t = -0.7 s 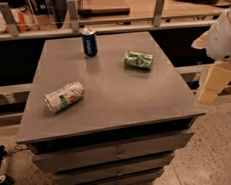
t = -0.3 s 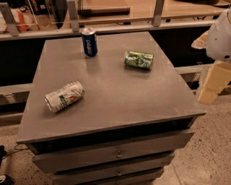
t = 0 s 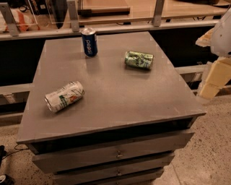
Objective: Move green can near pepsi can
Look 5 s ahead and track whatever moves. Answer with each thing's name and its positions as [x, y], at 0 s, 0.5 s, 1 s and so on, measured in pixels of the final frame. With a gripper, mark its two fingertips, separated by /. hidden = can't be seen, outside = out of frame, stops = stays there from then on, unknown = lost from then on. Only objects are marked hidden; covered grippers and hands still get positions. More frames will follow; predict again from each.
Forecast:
green can: [139, 60] [139, 60] [139, 60] [139, 60] [139, 60] [139, 60] [139, 60] [139, 60] [139, 59] [139, 58] [134, 57]
robot gripper with yellow fingers: [202, 101]/[197, 43] [200, 87]/[203, 37] [194, 77]/[200, 35] [184, 72]/[192, 34] [172, 70]/[178, 33] [160, 68]/[165, 33] [150, 66]/[159, 33] [148, 68]/[157, 37] [146, 67]/[154, 44] [145, 66]/[151, 50] [141, 64]/[146, 49]

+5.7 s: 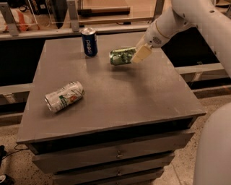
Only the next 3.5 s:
green can: [124, 56] [118, 54] [113, 52] [106, 54] [104, 56] [104, 57] [105, 56] [106, 55]
robot gripper with yellow fingers: [133, 61]/[137, 47] [127, 59]/[130, 45] [120, 58]/[124, 44] [114, 61]/[119, 46] [112, 63]/[118, 48] [112, 64]/[118, 49] [112, 65]/[121, 46] [113, 67]/[126, 42]

